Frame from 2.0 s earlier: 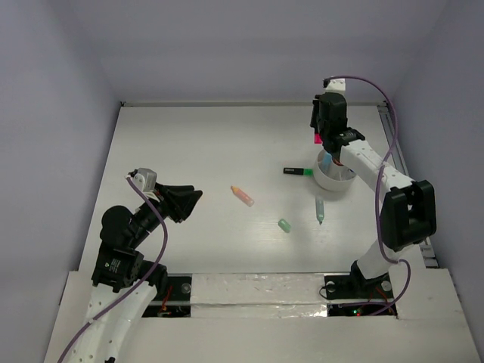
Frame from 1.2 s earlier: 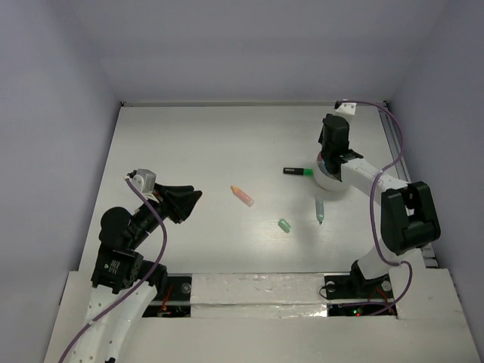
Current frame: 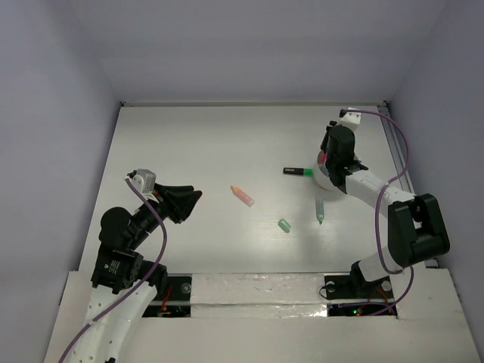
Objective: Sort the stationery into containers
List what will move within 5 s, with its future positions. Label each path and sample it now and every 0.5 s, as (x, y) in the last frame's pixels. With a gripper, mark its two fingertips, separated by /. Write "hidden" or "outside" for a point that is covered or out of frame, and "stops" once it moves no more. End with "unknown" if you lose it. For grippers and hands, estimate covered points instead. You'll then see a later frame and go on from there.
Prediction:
black highlighter with pink cap: (324, 150) (325, 153) (325, 157) (323, 160) hidden (322, 160) stops
black highlighter with green cap: (298, 172) (298, 172) (298, 172) (298, 172) (298, 172) (298, 172) (298, 172) (299, 171) (298, 173) (295, 164) (313, 141)
right gripper: (321, 147)/(330, 148) (322, 150)/(331, 151) (321, 152)/(331, 154) (318, 152)/(330, 154) (284, 154)/(296, 160) (278, 176)/(290, 167) (279, 175)/(290, 165) (285, 172)/(292, 164) (286, 170)/(291, 164) (286, 160)/(293, 155) (307, 141)/(316, 140)

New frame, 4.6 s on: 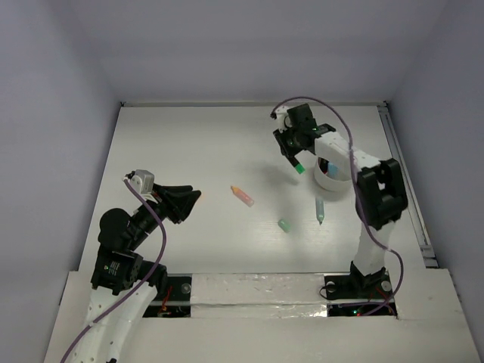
black highlighter with green cap: (294, 162) (318, 136) (321, 148) (324, 149) (324, 157) stops
orange pencil-shaped highlighter: (242, 196) (242, 196) (242, 196) (242, 196) (242, 196) (242, 196) hidden hidden hidden (242, 193) (226, 156)
right gripper: (287, 157)/(293, 153) (312, 137)/(322, 137) (316, 147)/(326, 148) (319, 149)/(328, 150) (319, 157)/(329, 157) (318, 159)/(331, 161) (299, 171)/(313, 171) (269, 190)/(281, 186) (239, 209)/(249, 200) (241, 200)/(248, 194) (220, 153)/(225, 150)

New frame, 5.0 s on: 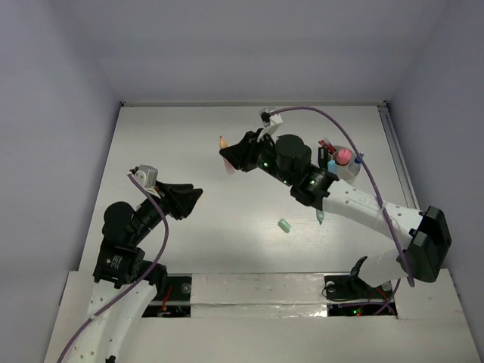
orange pencil-shaped highlighter: (226, 156) (203, 182) (198, 180) (195, 179) (190, 180) (185, 178) (179, 178) (174, 178) stops
left gripper: (193, 185)/(203, 191) (195, 186)/(204, 191) (194, 185)/(203, 190) (192, 185)/(199, 189) (188, 185)/(195, 191) (186, 187)/(197, 189) (182, 186)/(193, 188) (177, 187)/(188, 188) stops
right gripper: (220, 153)/(225, 150) (197, 178)/(203, 175) (191, 177)/(197, 174) (188, 176)/(194, 173) (183, 178)/(190, 174) (198, 186)/(216, 178) (209, 191)/(220, 185) (195, 199)/(210, 204) (189, 200)/(205, 207) (190, 199)/(203, 203) (197, 195)/(207, 198)

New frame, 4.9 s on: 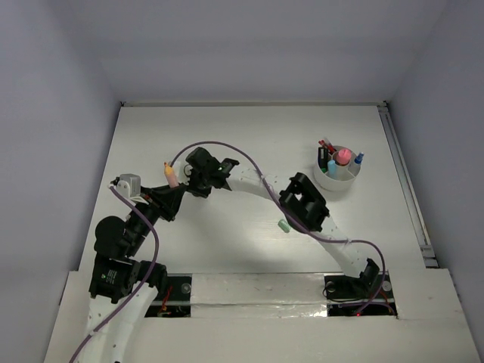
orange pencil-shaped highlighter: (171, 178) (178, 178) (191, 180) (199, 184) (207, 188) stops
small orange cap: hidden hidden (219, 175) (213, 169) (206, 164) (203, 163) (206, 163) stops
left gripper: (175, 186)/(185, 185) (181, 185)/(192, 188) (195, 187)/(203, 191) (203, 191)/(210, 196) (210, 196)/(217, 202) stops
right gripper: (192, 194)/(203, 197) (216, 197)/(224, 202) (214, 169)/(218, 166) (209, 164)/(213, 161) (204, 158)/(208, 155) (201, 158)/(204, 154) (204, 157)/(207, 154) (206, 158)/(209, 154) stops

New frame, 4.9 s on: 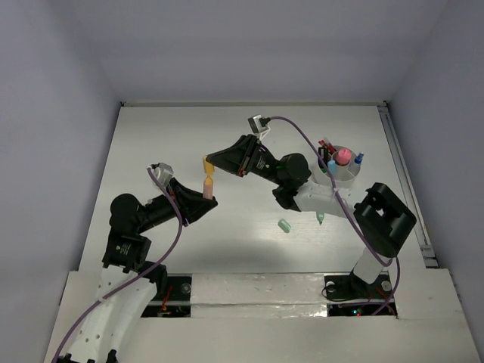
orange pencil-shaped highlighter: (208, 189) (204, 189) (200, 190) (197, 190) (199, 191) (207, 191) (213, 190) (207, 189) (201, 190) (205, 194) (212, 200)
small orange cap: (208, 166) (203, 169) (199, 173) (195, 175) (197, 177) (210, 178) (221, 179) (219, 191) (214, 204) (216, 208) (219, 216)
left gripper: (211, 197)/(218, 203) (209, 198)/(215, 205) (207, 198)/(213, 206) (205, 199)/(211, 206) (206, 200)/(212, 207) (209, 201)/(214, 208) (209, 199)/(215, 206) (206, 194)/(211, 198) (204, 192)/(209, 195) (207, 195)/(212, 199) (212, 200)/(218, 204)
right gripper: (206, 160)/(209, 156) (201, 164)/(205, 159) (197, 168)/(200, 163) (194, 172)/(196, 166) (197, 173)/(199, 167) (211, 175)/(214, 169) (223, 177)/(227, 171) (220, 196)/(226, 187) (214, 219)/(219, 208) (220, 222)/(224, 207) (221, 210)/(228, 188)

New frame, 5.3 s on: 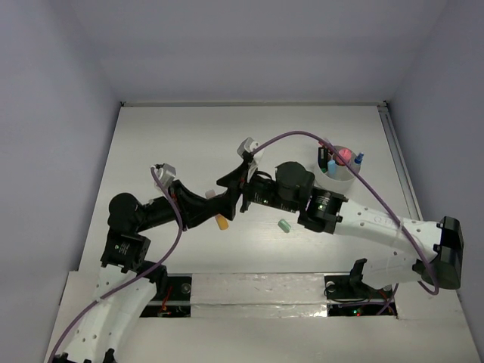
orange pencil-shaped highlighter: (215, 206) (244, 196) (280, 181) (316, 166) hidden hidden hidden hidden hidden (350, 173) (352, 172)
small orange cap: (222, 222) (247, 209) (278, 192) (310, 175) hidden hidden hidden hidden hidden (344, 179) hidden
left gripper: (215, 203)/(219, 207) (212, 200)/(220, 209) (209, 196)/(220, 210) (206, 192)/(221, 212) (202, 190)/(219, 209) stops
right gripper: (211, 204)/(217, 182) (242, 194)/(246, 175) (280, 182)/(283, 166) (318, 170)/(320, 157) (343, 168)/(351, 162) (346, 165)/(355, 161) (344, 165)/(354, 162) (342, 169)/(352, 166) (342, 171)/(352, 164) (342, 173)/(353, 160) (326, 201)/(326, 190)

